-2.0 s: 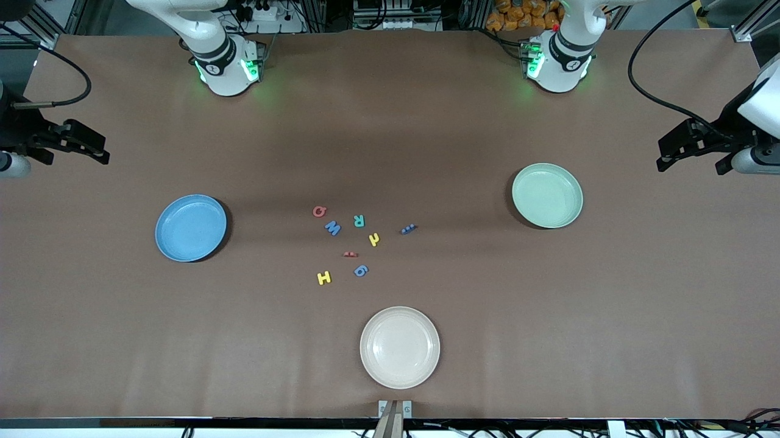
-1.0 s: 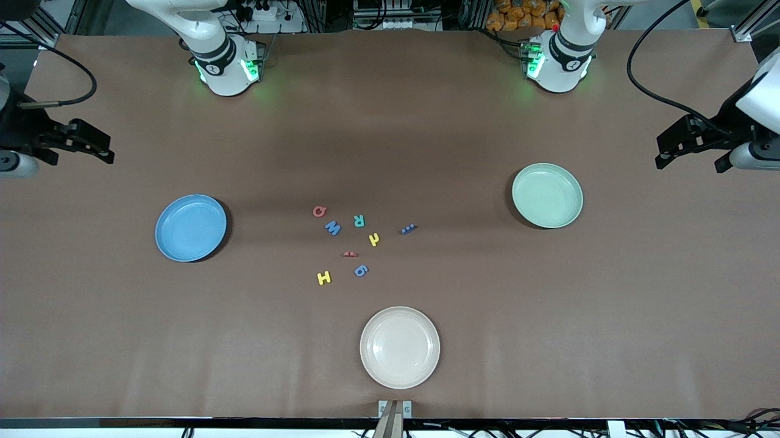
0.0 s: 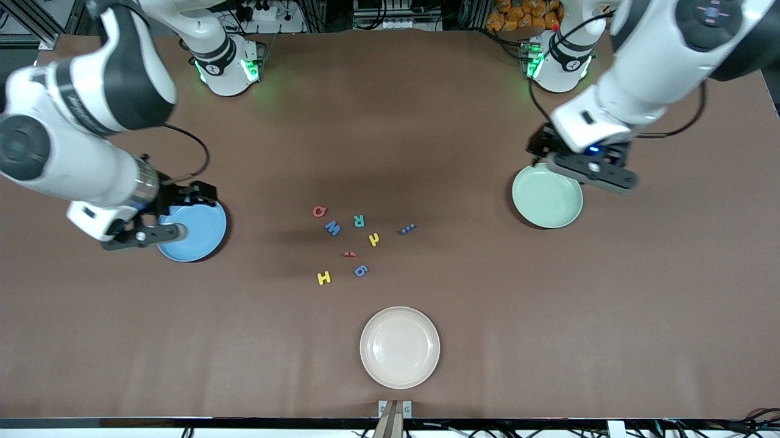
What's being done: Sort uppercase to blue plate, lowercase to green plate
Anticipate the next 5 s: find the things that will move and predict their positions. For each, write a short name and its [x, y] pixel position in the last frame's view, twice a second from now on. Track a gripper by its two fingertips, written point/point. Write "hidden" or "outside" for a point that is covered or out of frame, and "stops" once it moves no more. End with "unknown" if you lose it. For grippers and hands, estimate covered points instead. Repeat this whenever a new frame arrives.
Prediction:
robot's left gripper: [534, 165]/[579, 180] [492, 161]/[534, 179] [483, 172]/[524, 185] [444, 203]/[479, 194] [444, 206]/[469, 182] [441, 231]/[444, 199] [426, 234]/[421, 203] [414, 232]/[409, 203] [411, 233]/[405, 208] [408, 231]/[403, 212] [412, 234]/[407, 217]
robot's right gripper: [172, 210]/[214, 202] [223, 215]/[262, 211] [255, 228]/[292, 232] [248, 237]/[281, 249] [246, 229]/[276, 245] [272, 226]/[295, 247] [298, 208]/[317, 232] [304, 199]/[320, 223] [311, 194]/[326, 218] stops

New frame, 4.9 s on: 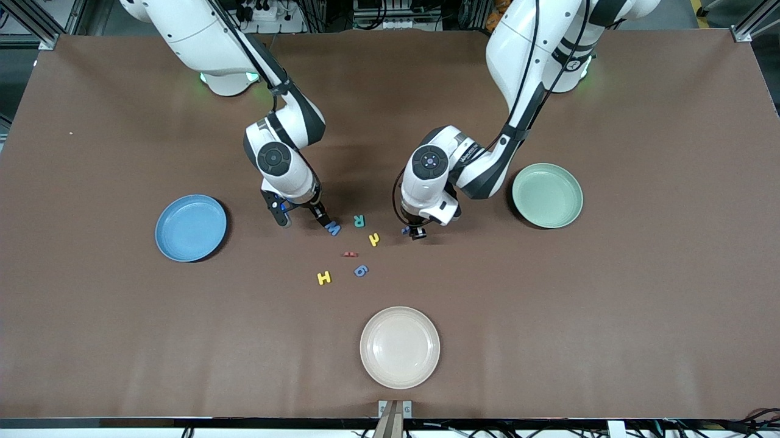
blue lowercase m: [408, 229] [408, 229] [406, 226] [406, 226] [415, 224] [469, 214] [523, 203] [552, 190] hidden hidden [545, 195]
robot's left gripper: [412, 234]/[407, 217] [410, 231]/[406, 217] [410, 228]/[407, 220] [409, 229]/[406, 221] [413, 229]/[412, 221] [460, 228]/[461, 219] [528, 213]/[530, 205] [554, 197]/[559, 188] [531, 208]/[537, 191] [455, 222]/[457, 204] [413, 233]/[419, 217]
robot's right gripper: [311, 195]/[326, 219] [311, 195]/[326, 219] [311, 195]/[326, 219] [313, 198]/[325, 218] [316, 206]/[322, 215] [288, 209]/[294, 219] [227, 212]/[234, 222] [178, 216]/[186, 225] [167, 210]/[187, 234] [192, 223]/[213, 248] [207, 239]/[225, 266]

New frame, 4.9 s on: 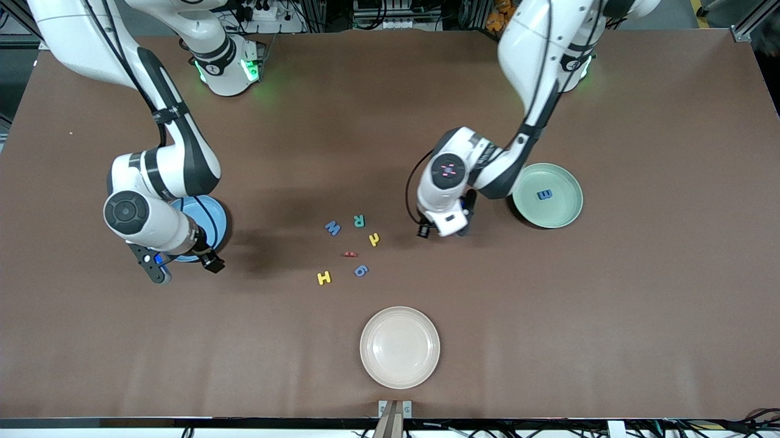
robot's left gripper: [422, 231]/[427, 213] [392, 235]/[402, 221] [374, 229]/[390, 220] [372, 248]/[388, 241] [367, 248]/[381, 239] [369, 240]/[383, 230] [368, 240]/[382, 230] [368, 242]/[382, 232] stops
robot's right gripper: [201, 236]/[220, 262] [226, 244]/[242, 272] [223, 246]/[237, 274] [222, 253]/[235, 283] [219, 259]/[230, 289] stops

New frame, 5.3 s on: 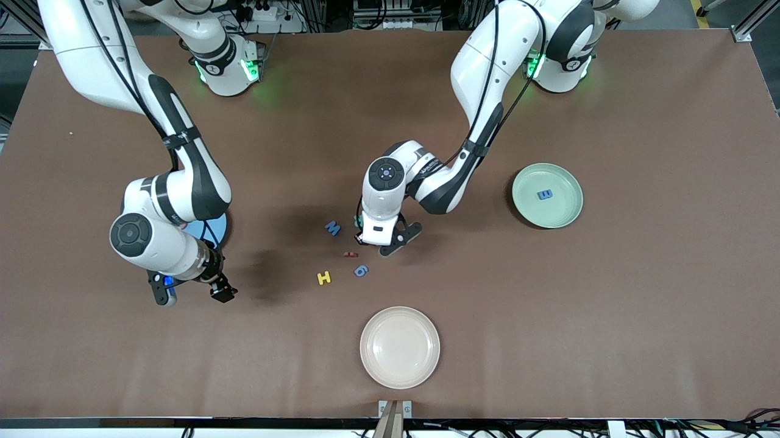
robot's left gripper: [372, 241]/[379, 237] [374, 241]/[381, 236] [415, 244]/[422, 238] [475, 232]/[482, 227] [523, 208]/[531, 205] [522, 193]/[541, 187] [513, 204]/[540, 189] [456, 226]/[477, 203] [425, 249]/[432, 219] [408, 262]/[402, 230] [405, 267]/[397, 237]
robot's right gripper: [222, 261]/[234, 291] [223, 261]/[234, 291] [241, 257]/[254, 286] [282, 259]/[310, 275] [270, 274]/[305, 273] [281, 286]/[315, 277] [311, 276]/[342, 267] [312, 277]/[343, 268] [310, 278]/[341, 269] [312, 278]/[337, 272] [317, 279]/[329, 277]

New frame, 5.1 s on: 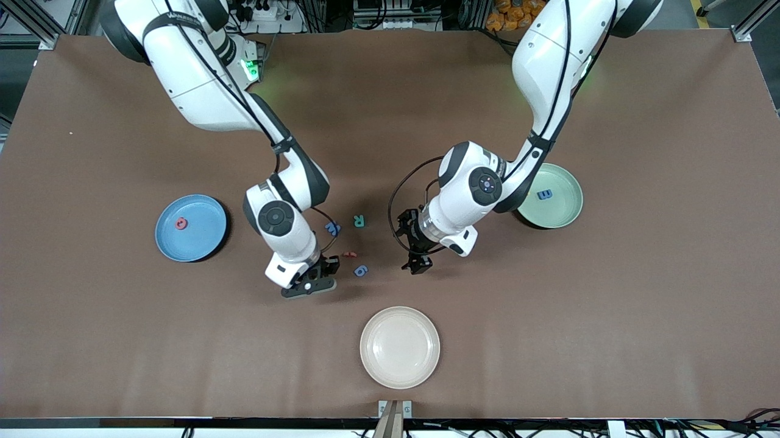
yellow uppercase H: hidden [218, 262] [213, 255] [206, 245] [199, 235] [197, 232] [197, 232] [197, 232] hidden hidden hidden
robot's left gripper: [404, 267]/[396, 237] [390, 276]/[380, 246] [360, 260]/[359, 233] [356, 266]/[356, 240] [351, 267]/[351, 241] [347, 264]/[348, 244] [349, 263]/[349, 249] [348, 258]/[348, 254] [344, 253]/[344, 249] [376, 237]/[377, 234] [457, 212]/[459, 209]
robot's right gripper: [315, 280]/[326, 278] [236, 269]/[248, 270] [187, 231]/[199, 233] [163, 220]/[188, 227] [157, 222]/[189, 232] [157, 222]/[189, 232] [157, 224]/[188, 234] [156, 224]/[188, 234] [159, 226]/[191, 235] [177, 227]/[209, 237] [239, 233]/[268, 246]

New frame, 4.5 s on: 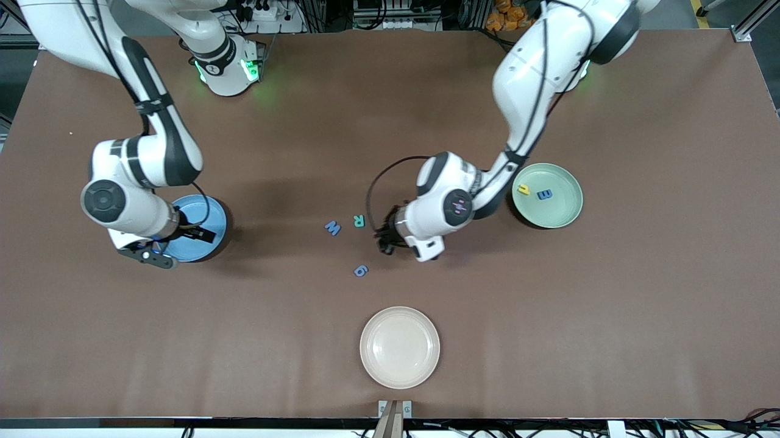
teal letter R: [358, 220] hidden hidden hidden hidden hidden hidden hidden [329, 235] [247, 240] hidden
robot's left gripper: [376, 237]/[377, 234] [456, 213]/[458, 210] [515, 182]/[517, 180] [529, 182]/[534, 178] [504, 202]/[527, 184] [460, 217]/[482, 194] [427, 235]/[440, 207] [419, 254]/[425, 221] [397, 268]/[400, 235] [387, 284]/[386, 250] [368, 287]/[366, 254]
robot's right gripper: [177, 227]/[209, 237] [238, 233]/[267, 246] [319, 232]/[349, 240] [352, 222]/[382, 226] [357, 217]/[387, 220] [355, 217]/[384, 221] [368, 219]/[375, 219] [363, 226]/[366, 226] [332, 230]/[335, 231] [229, 230]/[232, 231] [193, 218]/[201, 221]

